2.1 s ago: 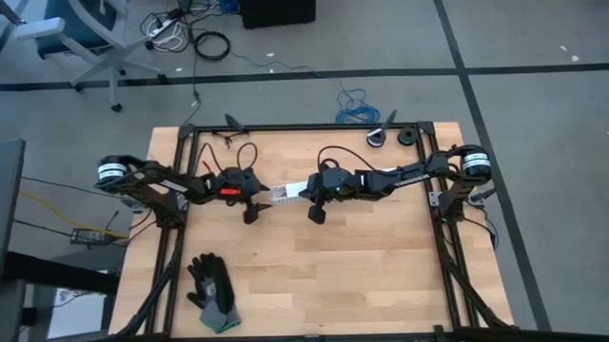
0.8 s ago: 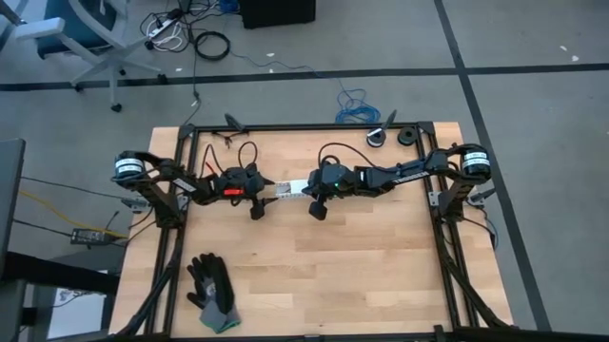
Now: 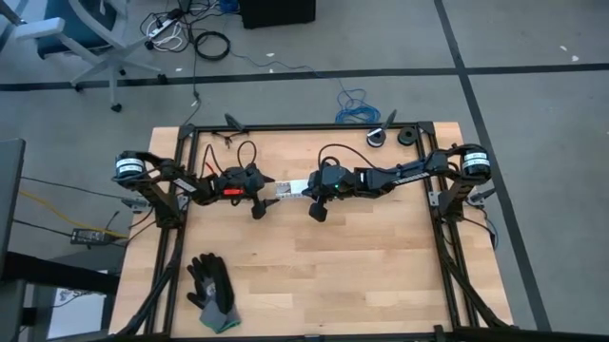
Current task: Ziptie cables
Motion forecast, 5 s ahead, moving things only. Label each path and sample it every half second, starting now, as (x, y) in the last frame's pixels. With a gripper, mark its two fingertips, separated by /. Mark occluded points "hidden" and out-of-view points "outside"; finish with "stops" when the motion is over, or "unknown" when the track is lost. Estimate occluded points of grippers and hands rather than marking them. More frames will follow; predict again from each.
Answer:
white duct cover: (346, 181) (346, 181) (346, 181) (346, 181) (344, 181) (343, 181) (342, 183) (339, 184) (335, 184) stops
robot's left gripper: (275, 181)/(280, 200) (283, 183)/(287, 201) (287, 183)/(290, 200) (287, 186)/(290, 199) stops
robot's right gripper: (302, 192)/(302, 192) (302, 193)/(302, 193) (302, 194)/(302, 194) (308, 189)/(308, 189) (290, 197)/(290, 197) (302, 189)/(302, 189) (285, 194)/(285, 194) (310, 187)/(310, 187) (289, 190)/(289, 190) (305, 192)/(305, 192) (294, 186)/(294, 186)

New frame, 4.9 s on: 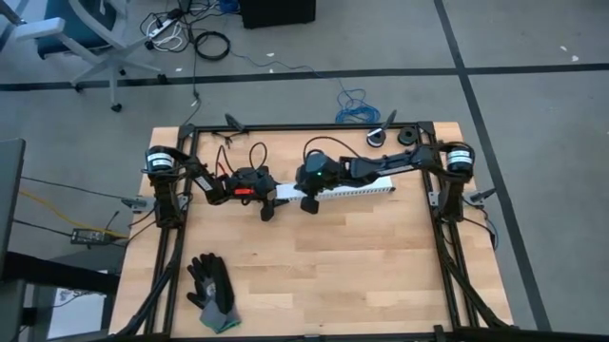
robot's left gripper: (287, 189)/(289, 202) (287, 189)/(290, 202) (286, 185)/(291, 202) (285, 187)/(288, 205) (268, 176)/(271, 197) (255, 173)/(258, 194) (249, 172)/(253, 193) (236, 171)/(241, 190) (234, 168)/(240, 187) (233, 167)/(240, 187) (231, 163)/(237, 183)
robot's right gripper: (294, 188)/(294, 188) (295, 188)/(295, 188) (298, 192)/(298, 192) (307, 195)/(307, 195) (324, 188)/(324, 188) (350, 188)/(350, 188) (364, 187)/(364, 187) (375, 186)/(375, 186) (381, 171)/(381, 171) (378, 176)/(378, 176) (378, 175)/(378, 175)

